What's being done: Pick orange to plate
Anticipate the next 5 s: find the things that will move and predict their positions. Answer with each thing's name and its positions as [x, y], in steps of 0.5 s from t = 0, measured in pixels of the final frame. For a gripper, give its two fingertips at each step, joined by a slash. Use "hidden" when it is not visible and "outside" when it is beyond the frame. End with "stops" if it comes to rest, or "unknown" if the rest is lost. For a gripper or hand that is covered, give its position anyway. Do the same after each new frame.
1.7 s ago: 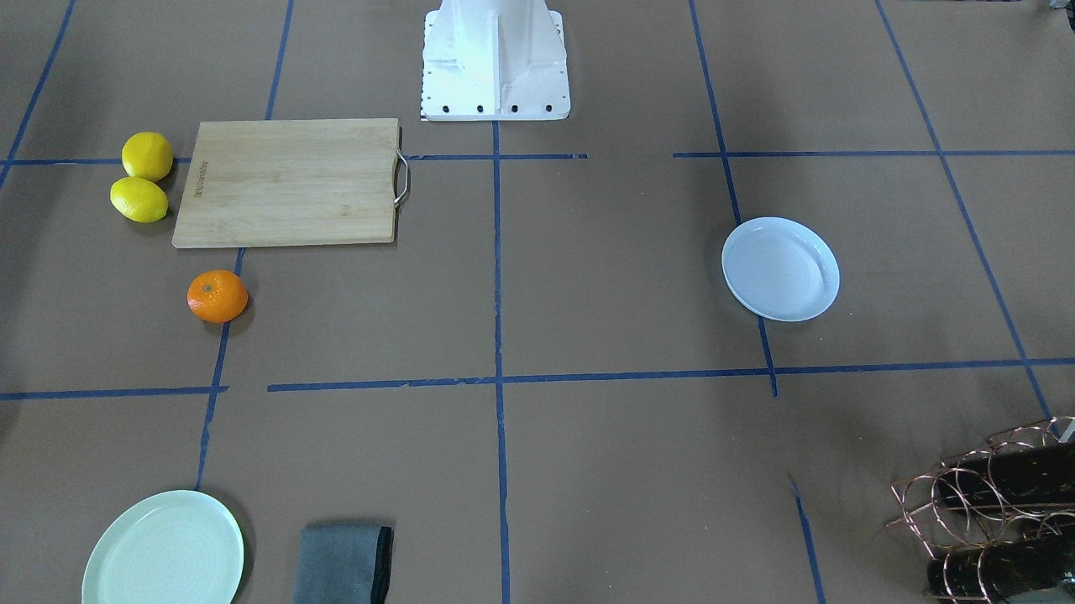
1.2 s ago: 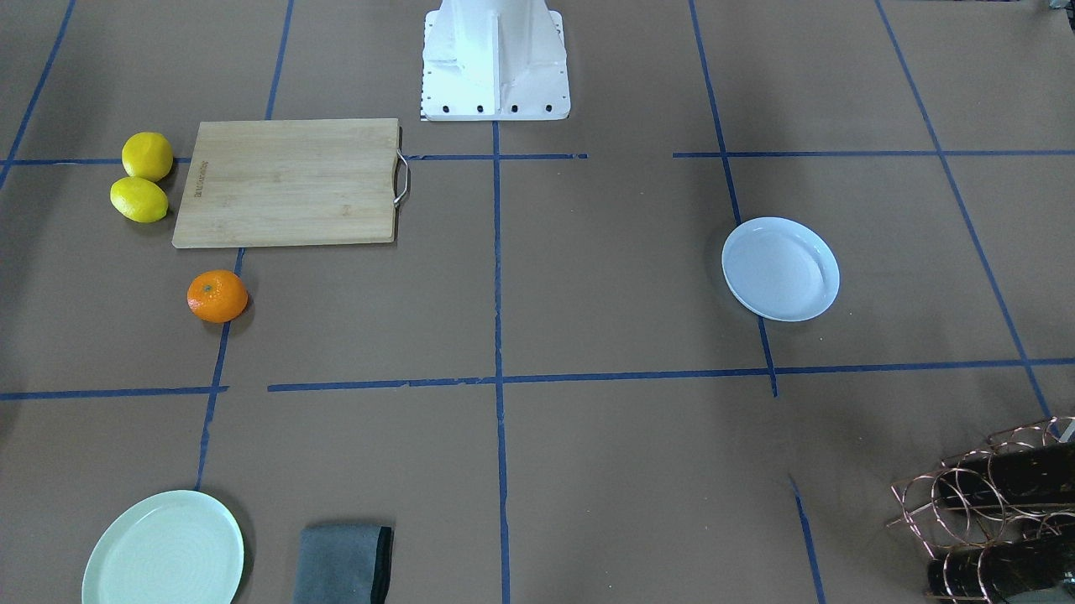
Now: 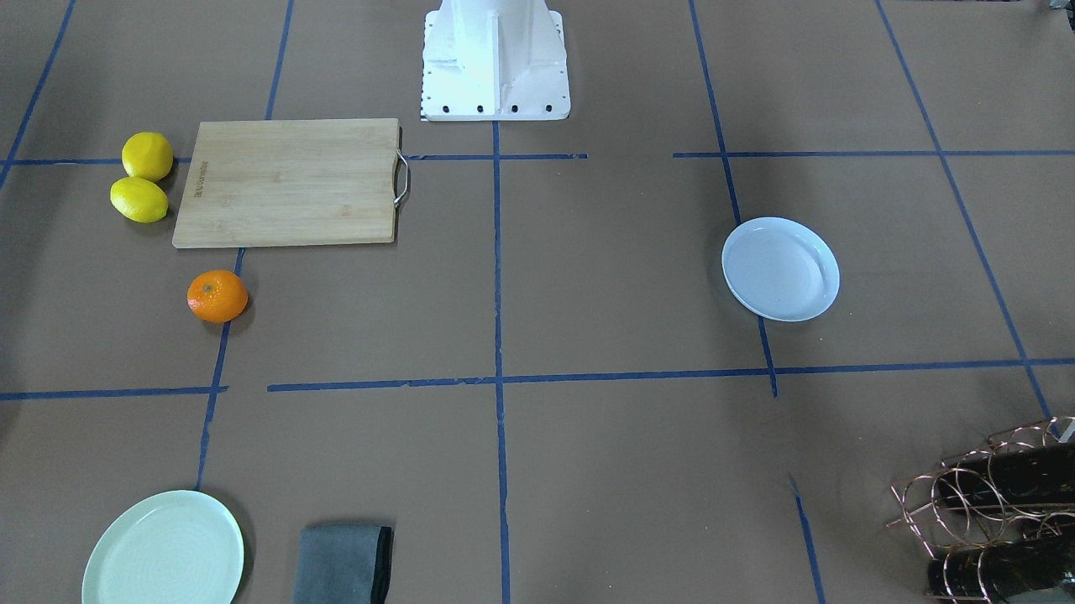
pale blue plate: [779, 268] [779, 268] [779, 268] [774, 267] [761, 264] [749, 261] [659, 279] [537, 300] [493, 296] stops
robot's left gripper: outside [1015, 242]/[953, 214] [907, 268]/[865, 258] [851, 285]/[822, 281] [830, 291]/[818, 289] [798, 272]/[796, 272] [711, 297]/[710, 297] [584, 320]/[582, 319] [552, 312]/[550, 311] [566, 313]/[538, 303] [669, 313]/[608, 288]

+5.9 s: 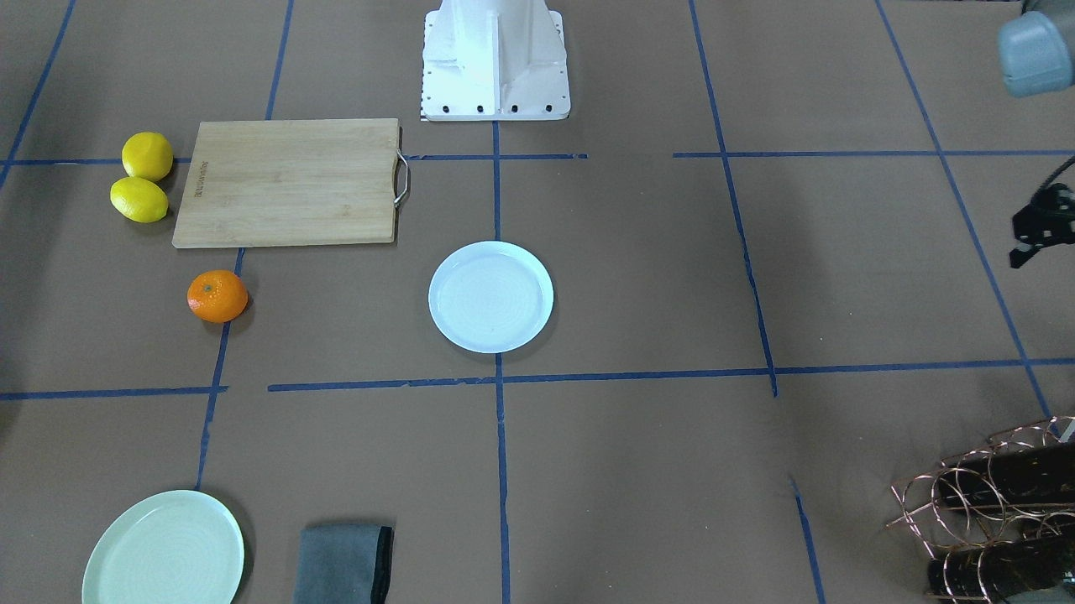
orange: [217, 295] [217, 295] [217, 295] [217, 295] [217, 295] [217, 295] [217, 295] [285, 297] [357, 299] [428, 300] [468, 300]
robot's left gripper: outside/[1035, 258] outside outside outside outside stops
robot's right gripper: outside outside outside [119, 295]/[45, 310] [232, 299]/[165, 308] [248, 296]/[183, 304] [244, 298]/[179, 305] [249, 300]/[187, 307] [306, 303]/[254, 310] [454, 307]/[403, 309] [502, 311]/[455, 309]

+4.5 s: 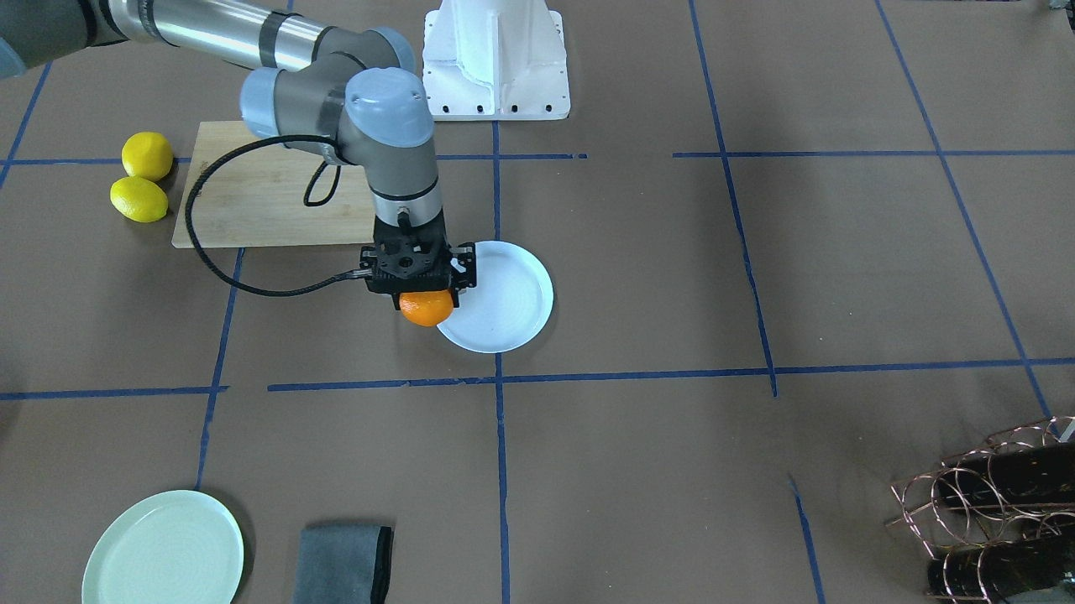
orange: [425, 300] [466, 300] [484, 299] stops
robot's right gripper: [448, 306]/[397, 309] [501, 311]/[453, 310] [511, 304]/[460, 302] [511, 294]/[449, 294] [384, 311]/[309, 323] [109, 312]/[18, 342] outside outside outside stops

